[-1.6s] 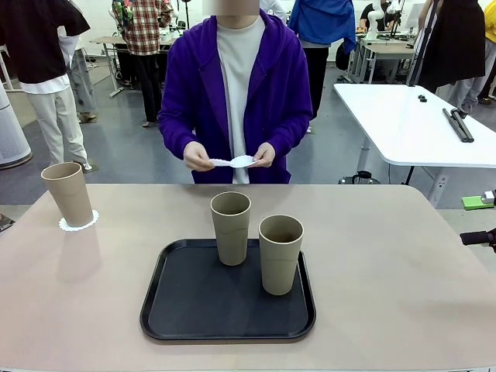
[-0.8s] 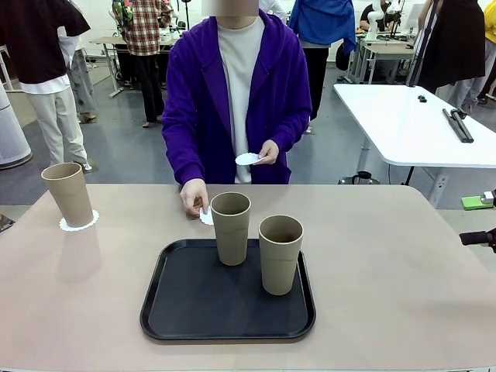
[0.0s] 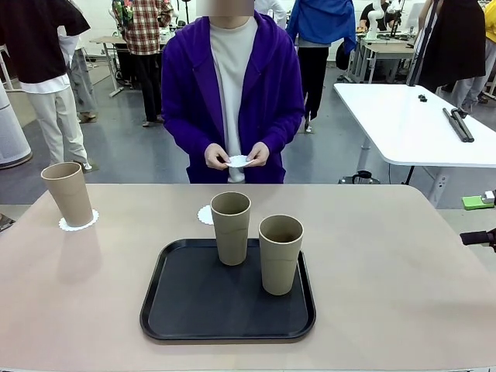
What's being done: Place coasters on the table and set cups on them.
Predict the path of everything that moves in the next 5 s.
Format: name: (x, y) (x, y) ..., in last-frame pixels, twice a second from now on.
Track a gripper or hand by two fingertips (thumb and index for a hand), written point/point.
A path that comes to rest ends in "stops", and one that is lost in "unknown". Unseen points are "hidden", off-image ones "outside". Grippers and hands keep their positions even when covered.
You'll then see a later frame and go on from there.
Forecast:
hand on the right: (248, 159)/(246, 166) (243, 159)/(242, 166) (238, 158)/(239, 166) (240, 158)/(242, 165) (245, 157)/(247, 164) stops
robot's left gripper: outside outside outside outside outside (25, 134)/(26, 149) (101, 161)/(96, 155) (145, 191)/(135, 175) (146, 196)/(136, 180) (146, 196)/(137, 180) (159, 202)/(170, 180)

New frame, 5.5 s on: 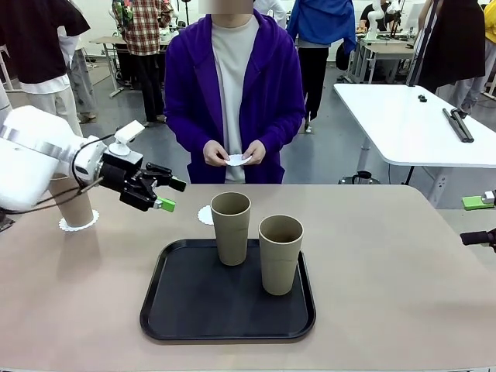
beige cup: (231, 228) (231, 228) (231, 228) (231, 228) (231, 228) (231, 228) (231, 228) (231, 228) (232, 228) (235, 229) (232, 212)
robot's left gripper: (174, 207)/(185, 187) (180, 216)/(188, 199) (180, 216)/(189, 199) (186, 221)/(192, 205) (196, 232)/(202, 213) (207, 236)/(213, 216) (216, 241)/(222, 221) (221, 249)/(227, 229) (231, 255)/(237, 234) (244, 247)/(245, 243) (237, 245)/(243, 227)

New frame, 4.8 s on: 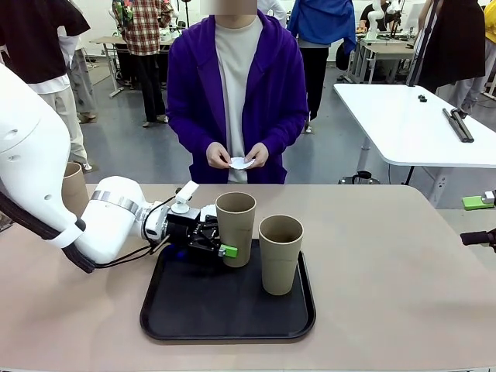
beige cup: (236, 229) (226, 188) (207, 138) (208, 139) (208, 141) (214, 137) (214, 139) (215, 150) (218, 153) stops
robot's left gripper: (238, 253)/(244, 235) (230, 211)/(235, 196) (212, 163)/(218, 151) (210, 167)/(217, 155) (213, 162)/(218, 153) (218, 157)/(222, 148) (216, 159)/(221, 149) (215, 170)/(222, 160) (217, 172)/(226, 162) (219, 177)/(229, 167) (215, 175)/(227, 166)

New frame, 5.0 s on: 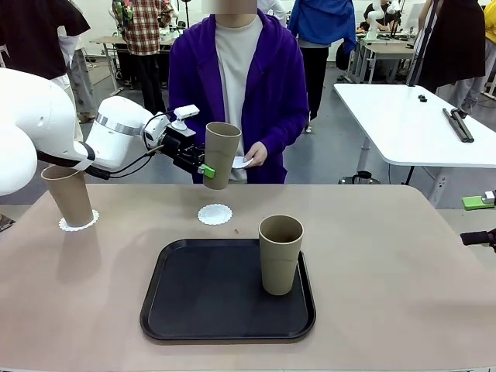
beige cup: (221, 154) (222, 155) (220, 167) (219, 176) (219, 178) (221, 177) (220, 179) (219, 181) (220, 183) stops
robot's left gripper: (215, 175)/(227, 166) (217, 175)/(229, 167) (215, 187)/(228, 179) (211, 197)/(227, 189) (212, 198)/(228, 190) (214, 197)/(231, 188) (214, 196)/(230, 187) (213, 200)/(229, 190) (213, 203)/(229, 193) stops

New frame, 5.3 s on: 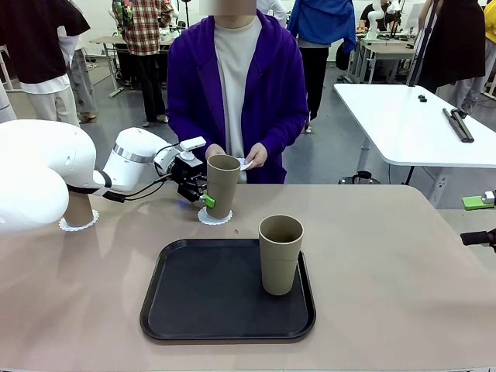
robot's left gripper: (215, 205)/(231, 196) (214, 206)/(230, 197) (215, 207)/(230, 198) (213, 206)/(230, 196) (212, 205)/(230, 194) (211, 204)/(229, 194) (210, 204)/(228, 193) (208, 204)/(227, 193) (208, 203)/(226, 192) (207, 204)/(224, 193) (205, 202)/(221, 190)

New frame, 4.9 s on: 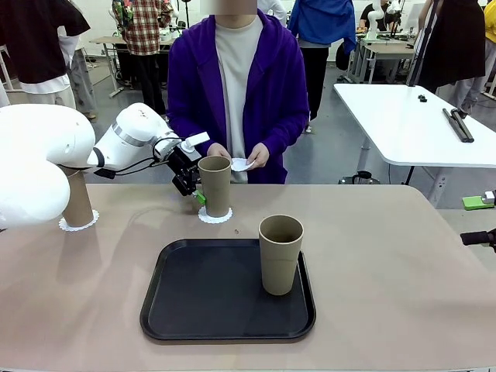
robot's left gripper: (205, 202)/(222, 190) (203, 203)/(219, 191) (195, 199)/(210, 185) (180, 178)/(181, 163) (178, 165)/(167, 156) (176, 163)/(162, 154) (176, 163)/(162, 154) (146, 178)/(124, 169) (88, 193)/(56, 181) (87, 181)/(62, 179) (11, 158)/(20, 182)

